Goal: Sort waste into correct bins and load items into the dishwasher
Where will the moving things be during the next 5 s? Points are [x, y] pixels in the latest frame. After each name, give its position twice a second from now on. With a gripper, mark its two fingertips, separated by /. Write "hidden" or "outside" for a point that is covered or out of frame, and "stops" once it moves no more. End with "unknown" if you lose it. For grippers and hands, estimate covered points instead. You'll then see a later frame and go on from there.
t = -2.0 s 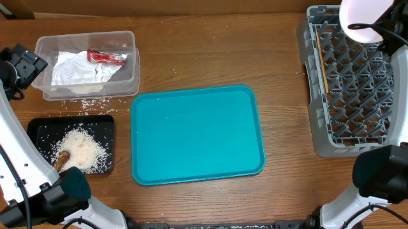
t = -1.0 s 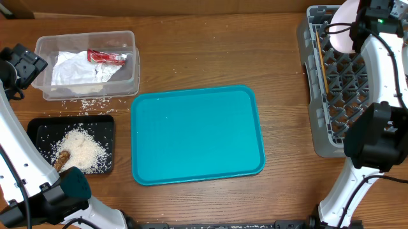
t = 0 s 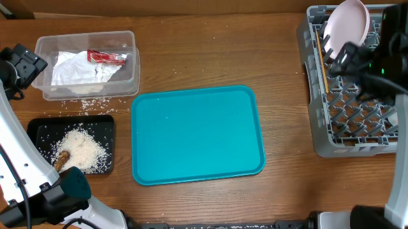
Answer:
robot's right gripper: [335, 67]/[374, 87] [304, 122]/[344, 135] [291, 143]/[329, 157] [288, 131]/[325, 143] [300, 129]/[333, 134] [298, 122]/[327, 125] [298, 123]/[327, 123] [299, 126]/[329, 124] [296, 129]/[328, 127] [299, 128]/[334, 127] [299, 128]/[334, 127]

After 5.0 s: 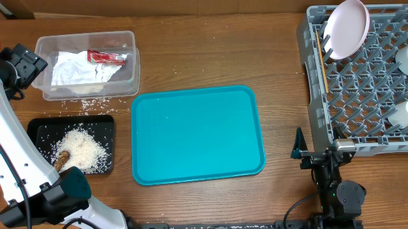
robot's left gripper: [10, 104]/[38, 70] [10, 103]/[38, 70] [10, 102]/[41, 70] [61, 91]/[93, 69] [114, 124]/[145, 115] [114, 137]/[147, 134] [123, 134]/[154, 136] [121, 132]/[154, 135] [116, 133]/[150, 135] [111, 135]/[145, 135] [111, 134]/[145, 135]

